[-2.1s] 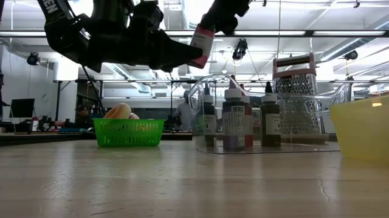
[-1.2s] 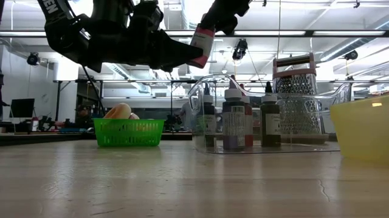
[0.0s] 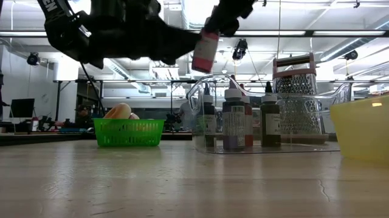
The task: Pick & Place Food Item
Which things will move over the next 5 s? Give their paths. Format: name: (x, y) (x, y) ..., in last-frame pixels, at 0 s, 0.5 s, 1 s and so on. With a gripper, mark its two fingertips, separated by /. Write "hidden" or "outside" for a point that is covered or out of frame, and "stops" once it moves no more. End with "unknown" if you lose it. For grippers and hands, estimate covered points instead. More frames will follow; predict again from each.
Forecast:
red food coloring bottle: (207, 45) (213, 44) (231, 45) (249, 46) (274, 46) (284, 56) (284, 75) (270, 92) (273, 110) (272, 113) (271, 114)
robot's left gripper: (204, 43)/(201, 38) (193, 38)/(180, 28) (172, 42)/(156, 32) (168, 45)/(154, 37) stops
robot's right gripper: (206, 30)/(204, 36) (209, 33)/(207, 39) (228, 36)/(226, 41) (246, 36)/(243, 42) (267, 35)/(264, 42) (282, 46)/(278, 50) (283, 68)/(279, 72) (269, 84)/(265, 87) (270, 101)/(265, 104) (270, 104)/(265, 107) (270, 106)/(265, 109)

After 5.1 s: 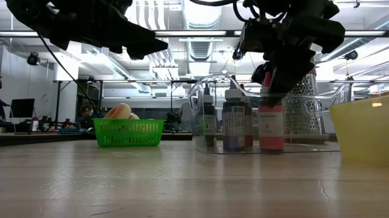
robot's left gripper: (168, 46)/(154, 37) (168, 46)/(154, 37) (168, 46)/(154, 37) (168, 46)/(154, 37) (168, 44)/(155, 34) (154, 49)/(132, 35) (101, 3)/outside (88, 21)/outside (94, 42)/(58, 19) (96, 33)/(61, 12) (101, 43)/(71, 25)
robot's right gripper: (269, 107)/(265, 110) (269, 107)/(264, 110) (272, 108)/(264, 113) (259, 90)/(252, 99) (236, 46)/(231, 62) outside outside outside outside/(344, 2) outside/(343, 21) (350, 18)/(322, 30)

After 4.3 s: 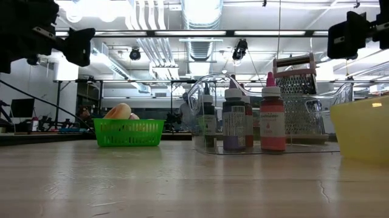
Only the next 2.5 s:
robot's left gripper: (94, 31)/(57, 9) (100, 44)/(70, 25) (101, 42)/(71, 27) (102, 44)/(74, 29) stops
robot's right gripper: outside/(350, 15) (347, 27)/(319, 39) (358, 22)/(327, 32) (359, 33)/(326, 41) stops

